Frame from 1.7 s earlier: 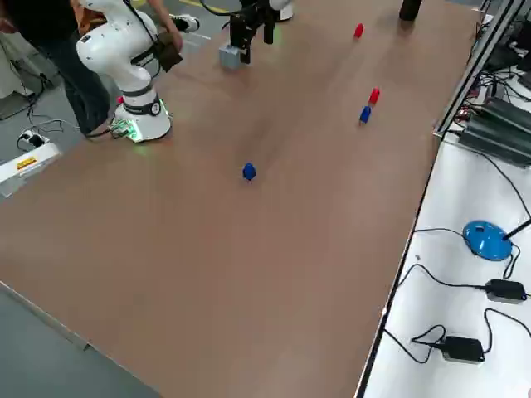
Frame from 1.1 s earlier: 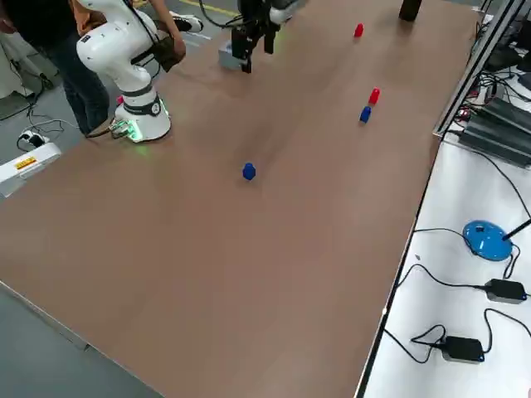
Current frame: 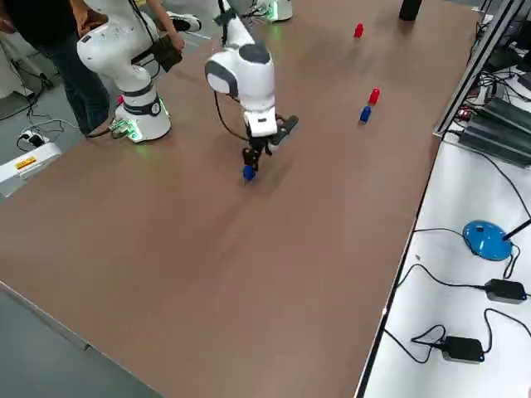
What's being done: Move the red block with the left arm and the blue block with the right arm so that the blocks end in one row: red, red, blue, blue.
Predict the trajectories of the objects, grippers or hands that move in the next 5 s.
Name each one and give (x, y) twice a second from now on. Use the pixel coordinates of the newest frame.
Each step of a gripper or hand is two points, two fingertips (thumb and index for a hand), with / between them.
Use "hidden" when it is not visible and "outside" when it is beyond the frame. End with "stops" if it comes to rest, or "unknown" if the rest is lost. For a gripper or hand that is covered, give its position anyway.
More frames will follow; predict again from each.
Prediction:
blue block: (249, 172) (249, 172) (249, 172) (250, 171) (251, 170) (253, 172) (260, 172) (274, 169) (288, 167) (301, 161) (313, 155)
red block: (358, 31) (358, 31) (358, 31) (358, 31) (358, 31) (359, 31) (362, 33) (365, 38) (369, 44) (374, 53) (378, 61)
left gripper: (255, 172)/(248, 163) (253, 173)/(246, 165) (252, 174)/(244, 166) (251, 173)/(245, 167) (251, 171)/(247, 167) (254, 172)/(250, 168) (261, 172)/(258, 168) (275, 169)/(271, 166) (288, 167)/(284, 164) (301, 161)/(298, 158) (313, 156)/(310, 152)
right gripper: outside outside (362, 23)/(364, 19) (361, 25)/(363, 22) (359, 28)/(361, 25) (360, 28)/(361, 24) (361, 30)/(363, 26) (365, 35)/(367, 32) (369, 40)/(370, 37) (373, 50)/(375, 46) (378, 58)/(379, 55)
hand on the right: (174, 46)/(179, 53) (174, 46)/(179, 53) (174, 46)/(179, 54) (174, 47)/(178, 55) (173, 48)/(177, 56) (173, 48)/(177, 55) (173, 47)/(176, 55) (171, 47)/(174, 54) (170, 47)/(172, 54) (168, 42)/(169, 48) (167, 40)/(169, 46)

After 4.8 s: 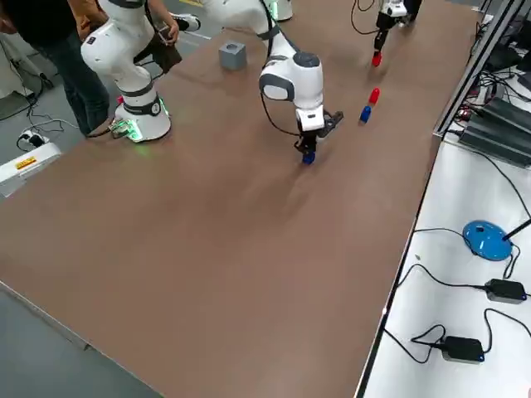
blue block: (309, 157) (319, 152) (329, 148) (338, 144) (343, 142) (347, 139) (350, 137) stops
red block: (377, 59) (379, 65) (382, 71) (382, 75) (382, 78) (383, 80) stops
left gripper: (309, 158)/(306, 153) (319, 153)/(317, 149) (329, 148)/(327, 144) (338, 144)/(337, 140) (343, 142)/(342, 138) (347, 139)/(345, 135) (351, 137)/(349, 133) (352, 135)/(350, 130) (352, 133)/(350, 126) (335, 119)/(332, 110) (290, 87)/(287, 78)
right gripper: (377, 56)/(378, 52) (380, 62)/(381, 58) (382, 68)/(383, 65) (382, 72)/(383, 69) (382, 75)/(384, 71) (383, 76)/(384, 73) (383, 78)/(385, 74) (386, 65)/(387, 60) (390, 48)/(391, 42) (392, 38)/(392, 32) outside
hand on the right: (167, 38)/(168, 44) (168, 42)/(171, 48) (169, 46)/(174, 53) (169, 47)/(174, 54) (170, 48)/(175, 55) (171, 49)/(176, 57) (172, 50)/(177, 59) (171, 50)/(176, 59) (170, 50)/(175, 59) (168, 49)/(173, 58) (167, 48)/(172, 56)

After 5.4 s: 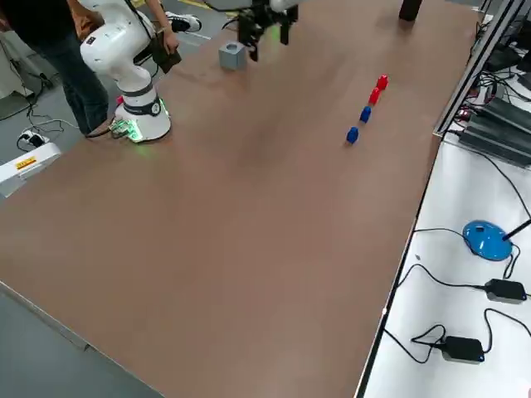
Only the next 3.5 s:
left gripper: (255, 61)/(251, 51) (245, 56)/(242, 47) (236, 50)/(233, 42) (232, 49)/(229, 40) stops
hand on the right: (165, 47)/(170, 54) (165, 42)/(171, 48) (166, 37)/(172, 43) (166, 36)/(173, 41) (165, 37)/(173, 43) (165, 38)/(173, 44) (167, 32)/(175, 37) (168, 28)/(176, 32)

